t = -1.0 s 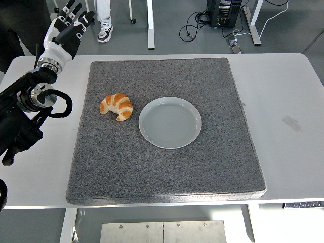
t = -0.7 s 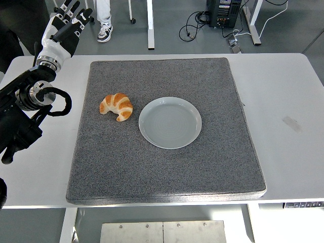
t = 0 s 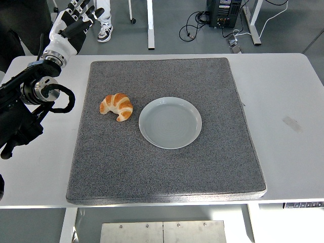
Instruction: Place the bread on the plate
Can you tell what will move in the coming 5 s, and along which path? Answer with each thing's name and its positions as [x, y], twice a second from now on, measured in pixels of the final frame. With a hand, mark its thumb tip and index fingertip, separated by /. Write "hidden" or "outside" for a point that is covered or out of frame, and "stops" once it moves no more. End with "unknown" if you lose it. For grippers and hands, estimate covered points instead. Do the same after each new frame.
croissant: [117, 106] [117, 106] [117, 106] [117, 106] [117, 106] [117, 106] [117, 107] [119, 106] [124, 90] [126, 58] [156, 55]
black and white robot hand: [104, 9]/[80, 0] [126, 26]/[105, 0] [130, 52]/[128, 8] [112, 72]/[128, 27] [103, 102]/[128, 65] [102, 119]/[126, 86] [107, 119]/[128, 93] [114, 114]/[130, 98] [118, 96]/[136, 82] [119, 65]/[139, 49] [147, 62]/[170, 47]

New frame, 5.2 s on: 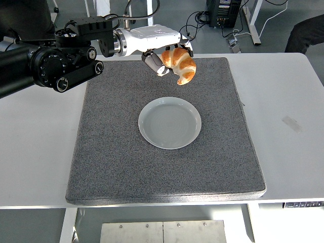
croissant: [179, 64] [186, 85] [178, 109] [173, 117] [168, 116] stops
black and white robot hand: [169, 70]/[192, 56] [177, 90]/[199, 78] [172, 114]/[191, 103] [167, 122]/[185, 111] [163, 124]/[185, 106] [173, 110]/[202, 76] [195, 60]/[221, 21] [178, 22]/[183, 0] [142, 6]/[123, 0] [112, 7]/[86, 0] [98, 9]/[72, 0]

